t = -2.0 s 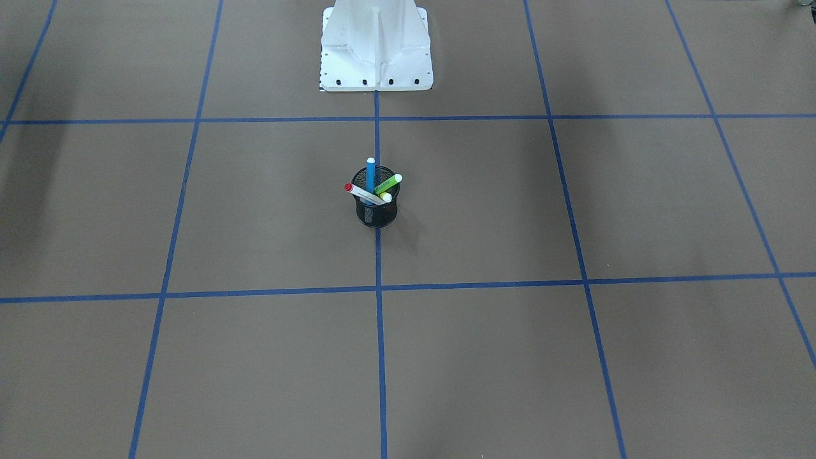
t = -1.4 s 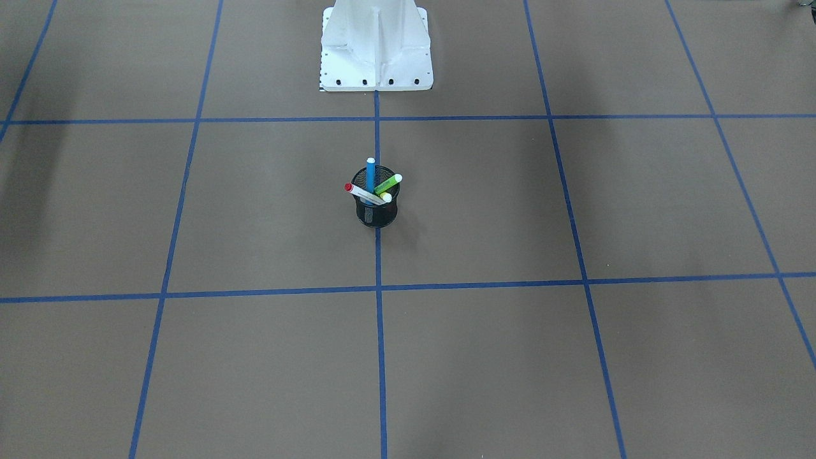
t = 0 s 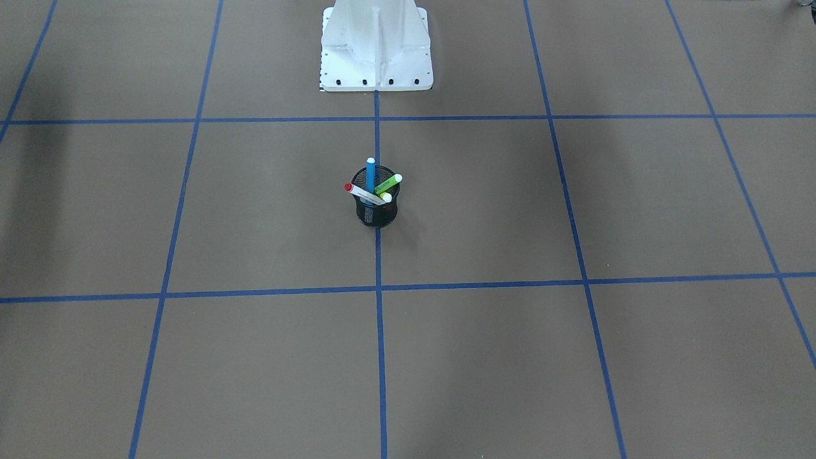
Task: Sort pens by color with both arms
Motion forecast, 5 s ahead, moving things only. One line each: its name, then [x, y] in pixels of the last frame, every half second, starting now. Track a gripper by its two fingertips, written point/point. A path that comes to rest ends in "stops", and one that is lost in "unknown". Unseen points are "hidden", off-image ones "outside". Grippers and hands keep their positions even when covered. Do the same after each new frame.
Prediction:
robot's right gripper: outside outside outside [109, 174]/[51, 188] [233, 169]/[174, 174] [326, 165]/[269, 162] [373, 170]/[324, 164] [382, 158]/[355, 155] [383, 154]/[360, 152] [382, 167]/[358, 167] [382, 171]/[362, 171]

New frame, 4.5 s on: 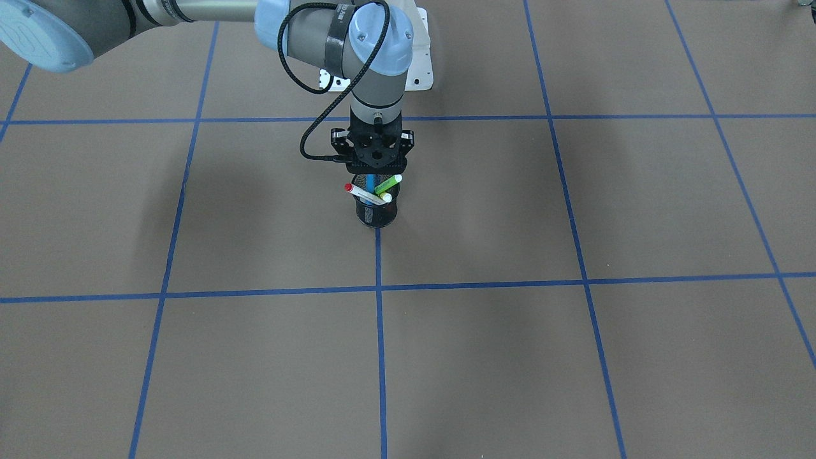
blue pen: [370, 190] [371, 190] [372, 190] [369, 188] [355, 175] [340, 181] [322, 247] [298, 303] [270, 352] [270, 350] [275, 341]
robot's right gripper: [381, 166]/[358, 166] [382, 171]/[362, 171] [379, 170]/[366, 169] [377, 166]/[368, 166] [366, 140]/[356, 140] [343, 143]/[332, 142] [324, 196]/[313, 196] [312, 293]/[302, 292] [278, 330]/[268, 330] [279, 320]/[269, 320] [282, 315]/[273, 315]

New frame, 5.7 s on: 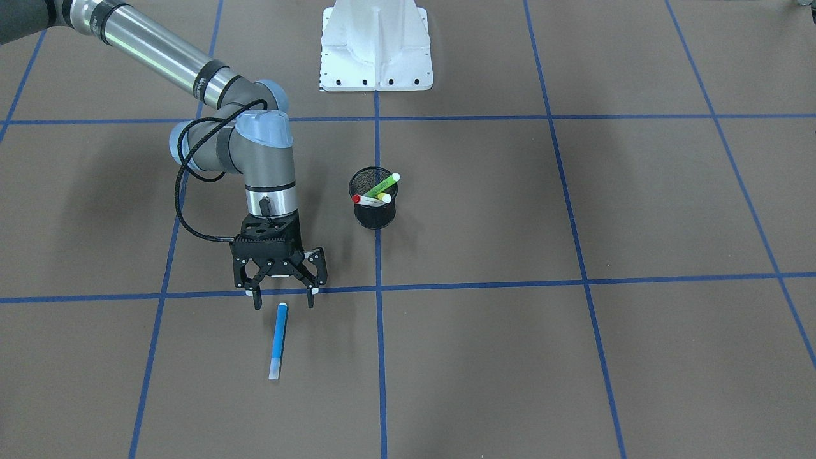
robot's left gripper: outside outside/[805, 146] [778, 190]/[715, 168] [636, 199]/[575, 186] [505, 194]/[446, 194] [408, 205]/[355, 216] [383, 192]/[338, 208] [378, 195]/[347, 208] [369, 198]/[354, 204] stops
robot's right gripper: [306, 309]/[262, 311] [294, 320]/[243, 323] [247, 331]/[193, 334] [172, 329]/[111, 338] [80, 321]/[15, 339] [25, 312]/outside stops

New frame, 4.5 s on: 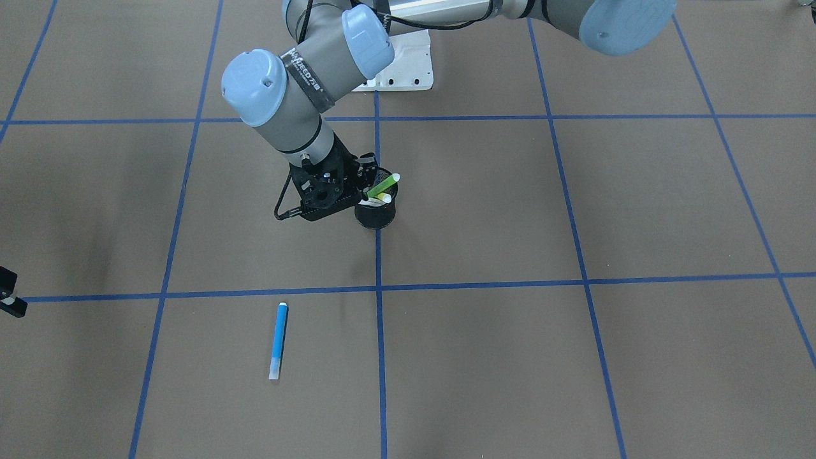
white marker with red cap: [372, 201] [372, 201] [372, 201] [372, 199] [363, 181] [343, 177] [319, 194] [303, 255] [294, 320] [304, 359] [311, 368]
robot's left gripper: [367, 197]/[353, 202] [367, 197]/[353, 202] [369, 198]/[353, 204] [365, 199]/[356, 202] [360, 176]/[350, 180] [340, 146]/[329, 148] [320, 164]/[307, 164] [303, 219]/[290, 217] [303, 293]/[290, 291] [307, 338]/[295, 336] [322, 348]/[311, 347]

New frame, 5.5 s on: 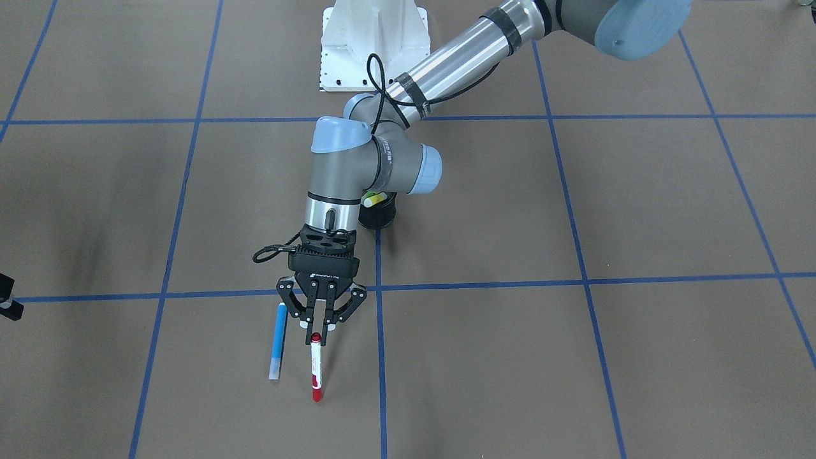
robot's left gripper: [321, 344]/[310, 343] [319, 332]/[305, 330] [321, 326]/[297, 323] [323, 310]/[269, 299] [340, 270]/[281, 260] [474, 215]/[412, 201] [587, 215]/[521, 196] [664, 227]/[593, 206] [687, 230]/[612, 210] stops
robot's right gripper: [18, 315]/outside [18, 315]/outside [19, 315]/outside [20, 314]/outside [39, 304]/outside [150, 265]/[94, 276] [290, 220]/[235, 215] [372, 186]/[319, 177] [420, 190]/[370, 178] [411, 178]/[374, 168] [403, 176]/[375, 168]

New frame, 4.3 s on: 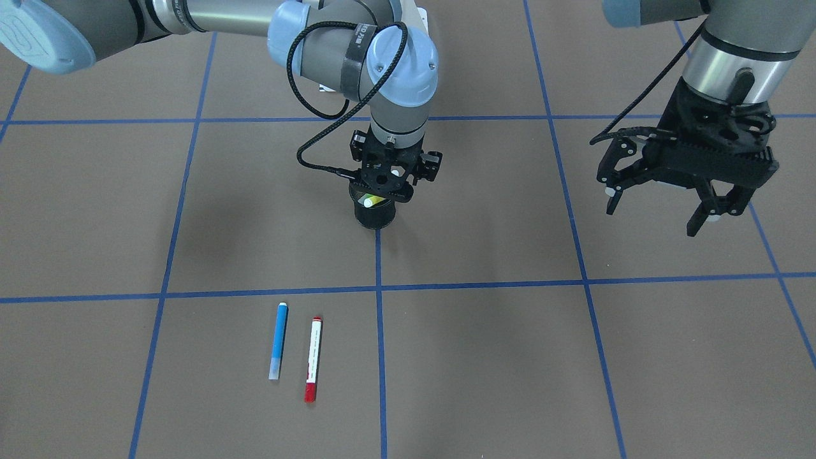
green highlighter: [377, 189] [377, 189] [377, 189] [378, 190] [380, 194] [381, 197] [372, 186] [366, 193] [369, 250] [372, 307] [373, 352]
robot's left gripper: [686, 231]/[612, 211] [685, 231]/[610, 211] [682, 231]/[608, 211] [680, 231]/[607, 211] [679, 231]/[606, 210] [678, 231]/[605, 211] [677, 231]/[604, 211] [670, 230]/[598, 210] [664, 230]/[594, 209] [654, 228]/[585, 209] [639, 236]/[573, 217]
robot's right gripper: [416, 181]/[373, 170] [405, 176]/[374, 167] [401, 176]/[380, 170] [399, 175]/[384, 170] [398, 175]/[384, 171] [394, 175]/[385, 173] [386, 162]/[377, 159] [376, 146]/[366, 144] [366, 166]/[354, 165] [386, 247]/[374, 247] [381, 319]/[370, 319]

